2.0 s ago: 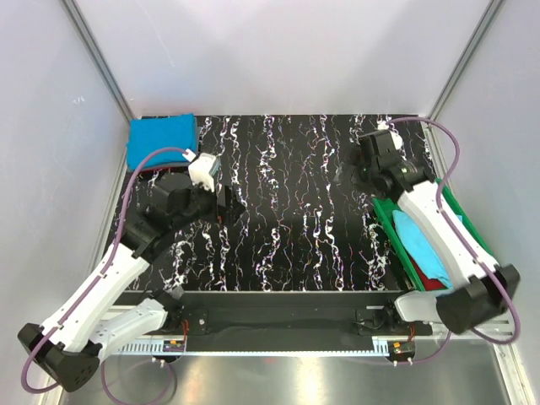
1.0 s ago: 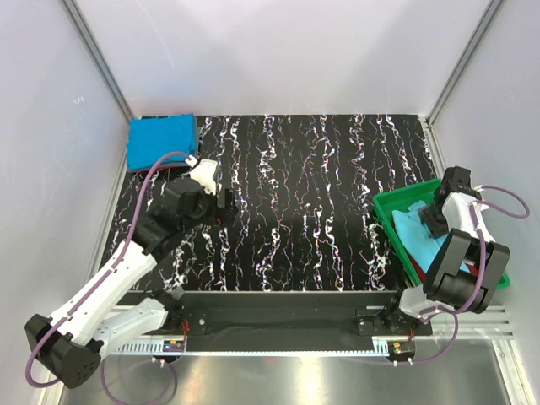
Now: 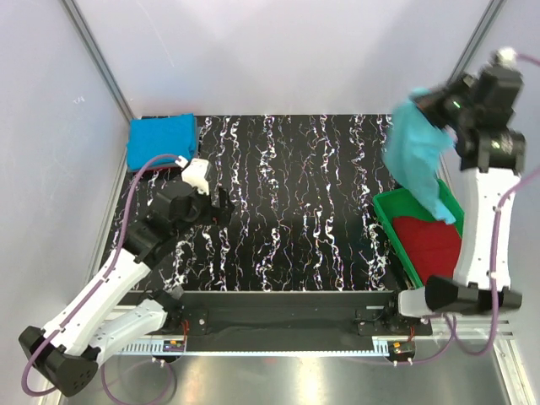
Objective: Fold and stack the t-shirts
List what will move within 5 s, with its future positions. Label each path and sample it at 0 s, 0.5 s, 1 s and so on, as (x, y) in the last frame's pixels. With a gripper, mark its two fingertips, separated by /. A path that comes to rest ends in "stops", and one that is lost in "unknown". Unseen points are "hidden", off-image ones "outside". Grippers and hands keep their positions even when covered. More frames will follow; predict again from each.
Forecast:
light blue t-shirt: (418, 154) (304, 188) (299, 211) (303, 212) (304, 212) (300, 196) (292, 159) (283, 209) (285, 212) (285, 209) (302, 177)
robot's left gripper: (204, 200)/(233, 205) (196, 199)/(226, 202) (211, 202)/(239, 202) (260, 221)/(283, 225) (279, 228)/(279, 228) (263, 222)/(263, 222) (224, 162)/(224, 162) (205, 228)/(215, 225) (214, 230)/(232, 226) (231, 233)/(232, 233) (247, 166)/(247, 166)
robot's right gripper: (414, 97)/(414, 97) (322, 154)/(322, 154) (311, 192)/(326, 195) (337, 185)/(350, 194) (335, 191)/(348, 195) (338, 197)/(338, 197) (374, 126)/(374, 126) (355, 215)/(355, 215) (354, 226)/(354, 226) (355, 222)/(355, 222) (361, 201)/(361, 201)

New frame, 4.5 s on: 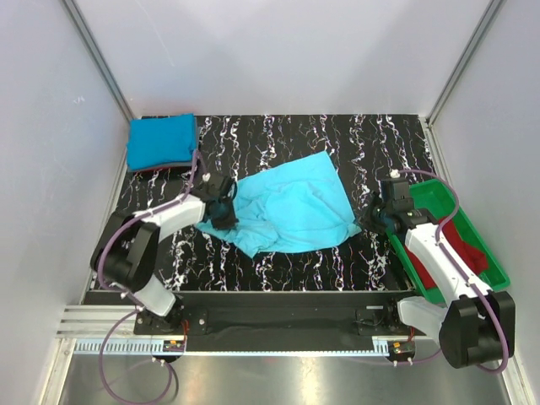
light blue t-shirt: (285, 208) (301, 177) (291, 189) (291, 189) (291, 188) (285, 190) (279, 201) (275, 215) (273, 218) stops
robot's left gripper: (235, 227)/(235, 227) (237, 172)/(240, 171) (219, 204)/(238, 201) (251, 211)/(266, 210) (217, 200)/(217, 200) (181, 210)/(181, 210) (165, 168)/(165, 168) (177, 228)/(178, 227) (191, 207)/(204, 203) (217, 193)/(228, 191) (220, 196)/(230, 196)
robot's right gripper: (355, 221)/(355, 221) (361, 204)/(361, 204) (361, 216)/(361, 216) (359, 216)/(359, 216) (365, 217)/(365, 217) (368, 219)/(368, 219) (378, 175)/(378, 175) (366, 224)/(370, 226) (356, 223)/(363, 228) (351, 219)/(358, 222) (349, 217)/(356, 220)

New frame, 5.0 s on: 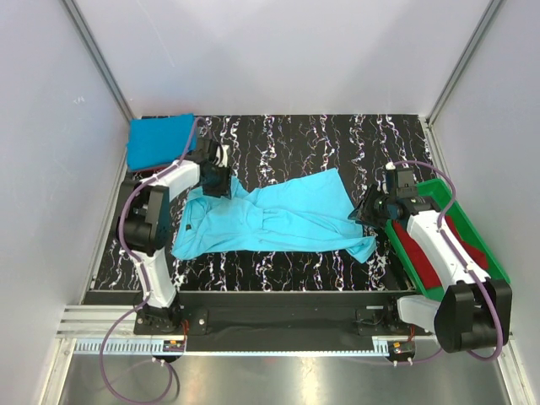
light blue t-shirt: (272, 218) (272, 218) (272, 218) (272, 218) (272, 218) (271, 216) (265, 213) (258, 211) stops
robot's left gripper: (221, 196)/(230, 197) (223, 198)/(227, 198) (222, 198)/(226, 199) (223, 196)/(228, 197) (224, 196)/(224, 196) (214, 183)/(214, 183) (161, 162)/(161, 162) (165, 184)/(165, 184) (172, 189)/(172, 189) (174, 190)/(174, 190) (176, 191)/(176, 191)
robot's right gripper: (349, 216)/(356, 220) (349, 215)/(356, 219) (349, 215)/(356, 218) (349, 215)/(356, 218) (349, 215)/(356, 218) (354, 216)/(362, 222) (358, 223)/(366, 233) (341, 234)/(348, 243) (332, 231)/(337, 239) stops

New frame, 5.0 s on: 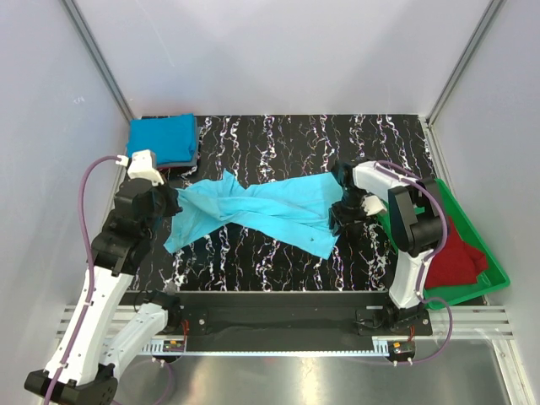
light blue t-shirt: (258, 211) (258, 211) (257, 207) (256, 204) (254, 200) (243, 193) (256, 204) (272, 149) (266, 118) (278, 183) (278, 190)
robot's left gripper: (176, 191)/(176, 191) (176, 192)/(176, 192) (176, 191)/(176, 191) (160, 165)/(160, 165) (152, 174)/(152, 174) (63, 157)/(63, 157) (165, 114)/(165, 114) (139, 34)/(139, 34) (154, 84)/(154, 84) (195, 206)/(195, 206) (184, 219)/(184, 219)
robot's right gripper: (332, 230)/(335, 237) (332, 234)/(335, 240) (338, 235)/(338, 235) (357, 176)/(357, 176) (364, 200)/(364, 200) (435, 152)/(435, 152) (371, 122)/(371, 122) (399, 62)/(399, 62) (398, 99)/(398, 99) (371, 217)/(371, 217) (369, 234)/(369, 234)

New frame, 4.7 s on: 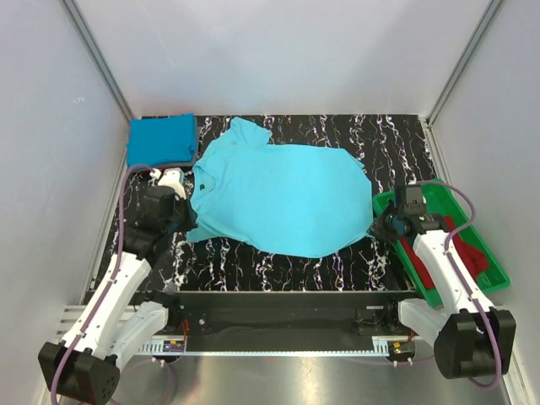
robot's left gripper: (195, 214)/(195, 214) (174, 219)/(174, 219) (170, 209)/(170, 209) (171, 216)/(171, 216) (193, 209)/(193, 209) (198, 183)/(198, 183) (199, 180)/(199, 180) (199, 169)/(199, 169) (198, 170)/(198, 170) (195, 167)/(202, 167) (201, 202)/(209, 201)
robot's right gripper: (369, 231)/(369, 231) (367, 234)/(367, 234) (368, 221)/(368, 221) (367, 242)/(367, 242) (366, 243)/(366, 243) (374, 232)/(374, 232) (379, 228)/(379, 228) (378, 221)/(378, 221) (378, 217)/(378, 217) (368, 207)/(375, 210) (357, 210)/(361, 212)

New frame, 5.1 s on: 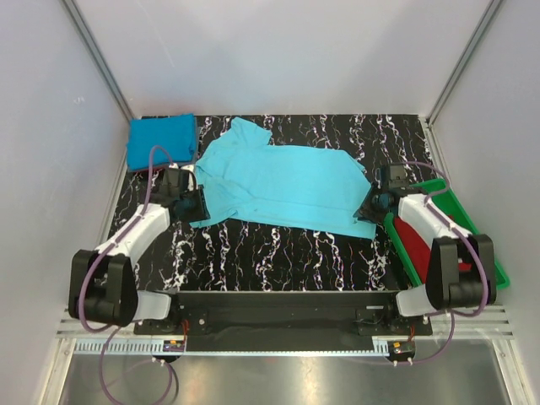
robot's left gripper: (202, 218)/(209, 216) (183, 222)/(190, 220) (169, 190)/(179, 187) (180, 205)/(188, 199) (181, 203)/(183, 202) (187, 202)/(187, 202) (187, 199)/(187, 199) (186, 199)/(186, 199) (185, 199)/(185, 199) (184, 200)/(184, 200) (175, 202)/(179, 200)
robot's right gripper: (354, 215)/(358, 218) (353, 231)/(357, 234) (338, 202)/(343, 204) (255, 166)/(264, 167) (235, 184)/(244, 183) (233, 188)/(240, 186) (240, 185)/(240, 185) (239, 180)/(239, 180) (248, 174)/(248, 174) (258, 174)/(258, 174) (259, 176)/(259, 176)

